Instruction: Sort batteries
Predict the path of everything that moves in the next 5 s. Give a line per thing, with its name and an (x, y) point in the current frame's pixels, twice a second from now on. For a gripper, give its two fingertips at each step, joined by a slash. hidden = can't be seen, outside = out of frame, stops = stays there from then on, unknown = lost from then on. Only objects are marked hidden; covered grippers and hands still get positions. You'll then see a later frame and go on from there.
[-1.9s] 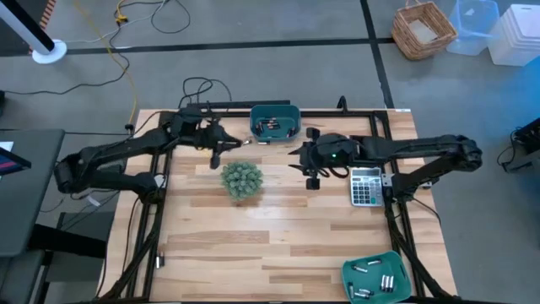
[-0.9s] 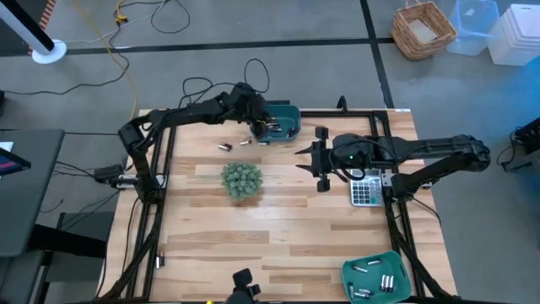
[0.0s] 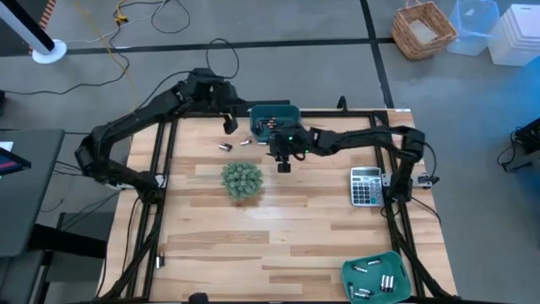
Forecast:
robot's left gripper: (246, 103)/(248, 109) (243, 106)/(245, 111) (242, 108)/(243, 114) (241, 111)/(242, 116) (233, 106)/(235, 111) (228, 110)/(230, 116) (229, 112)/(231, 117) (229, 112)/(231, 117) (229, 112)/(231, 117) (229, 113)/(231, 118) (234, 117)/(235, 122)
robot's right gripper: (266, 154)/(266, 144) (262, 160)/(261, 151) (263, 158)/(262, 149) (260, 154)/(258, 145) (245, 136)/(243, 127) (241, 145)/(237, 136) (245, 145)/(240, 136) (248, 139)/(243, 130) (254, 145)/(249, 137) (254, 145)/(250, 136) (254, 144)/(253, 135)

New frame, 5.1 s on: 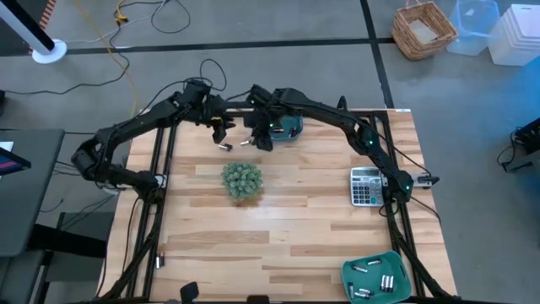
slim battery: (246, 143) (246, 143) (246, 143) (246, 143) (246, 143) (246, 143) (246, 143) (246, 146) (248, 152) (250, 161) hidden
robot's left gripper: (234, 120)/(235, 125) (230, 124)/(232, 129) (231, 126)/(232, 130) (231, 130)/(232, 135) (236, 135)/(238, 140) (240, 134)/(242, 138) (242, 135)/(243, 139) (245, 142)/(245, 147) (250, 146)/(250, 151) stops
robot's right gripper: (253, 145)/(253, 136) (260, 149)/(264, 140) (265, 165)/(268, 155) (267, 155)/(270, 146) (266, 153)/(270, 144) (264, 151)/(268, 143) (267, 150)/(270, 141) (269, 151)/(272, 142) stops

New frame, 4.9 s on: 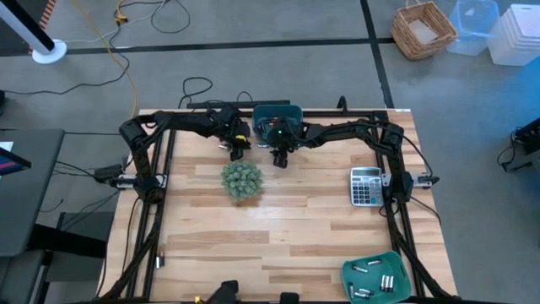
robot's left gripper: (251, 145)/(251, 148) (257, 148)/(257, 151) (257, 144)/(257, 147) (260, 142)/(260, 146) (262, 144)/(262, 149) (266, 146)/(265, 151) (266, 146)/(266, 151) (268, 149)/(268, 154) (267, 147)/(267, 152) (267, 149)/(266, 154) (259, 142)/(259, 145)

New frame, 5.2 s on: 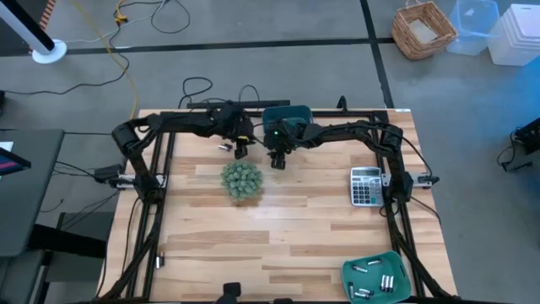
robot's left gripper: (256, 140)/(256, 143) (251, 138)/(251, 141) (249, 134)/(249, 137) (247, 131)/(247, 134) (245, 127)/(245, 130) (245, 129)/(245, 132) (246, 130)/(246, 133) (246, 131)/(246, 134) (245, 131)/(246, 134) (241, 132)/(241, 135) (224, 131)/(225, 133)

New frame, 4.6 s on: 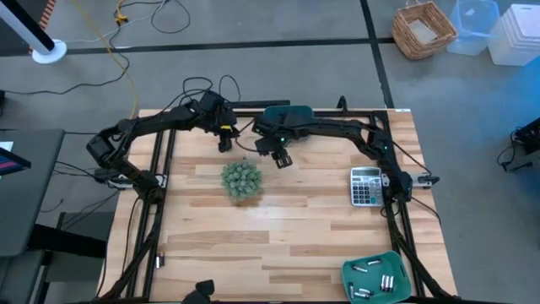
robot's left gripper: (239, 132)/(239, 135) (224, 130)/(224, 133) (225, 129)/(226, 132) (225, 135)/(226, 140) (224, 137)/(225, 144) (228, 136)/(228, 143) (228, 137)/(228, 144) (225, 136)/(227, 143) (223, 139)/(225, 145) (221, 149)/(223, 156) (223, 151)/(224, 154)
robot's right gripper: (273, 156)/(269, 146) (257, 148)/(256, 138) (248, 147)/(248, 137) (264, 159)/(262, 150) (264, 166)/(262, 157) (263, 167)/(261, 158) (263, 164)/(261, 154) (257, 138)/(257, 129) (257, 135)/(257, 125) (256, 136)/(257, 126) (256, 131)/(257, 121)

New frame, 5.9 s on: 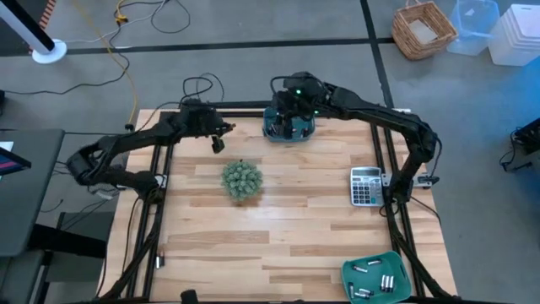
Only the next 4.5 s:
thick black and silver battery: (231, 127) (266, 163) (301, 199) (331, 236) (349, 264) (353, 270) (354, 271) (354, 275) stops
robot's left gripper: (232, 127)/(233, 129) (258, 151)/(258, 154) (298, 194)/(297, 196) (335, 234)/(334, 237) (350, 266)/(348, 268) (355, 276)/(353, 278) (355, 272)/(354, 274) (356, 269)/(352, 276) (350, 243)/(350, 244) (297, 185)/(297, 185)
robot's right gripper: (266, 117)/(268, 105) (282, 104)/(285, 91) (316, 109)/(318, 93) (338, 123)/(337, 106) (337, 128)/(336, 112) (327, 130)/(326, 114) (324, 129)/(323, 114) (324, 130)/(323, 114) (324, 130)/(323, 114) (297, 153)/(296, 138)

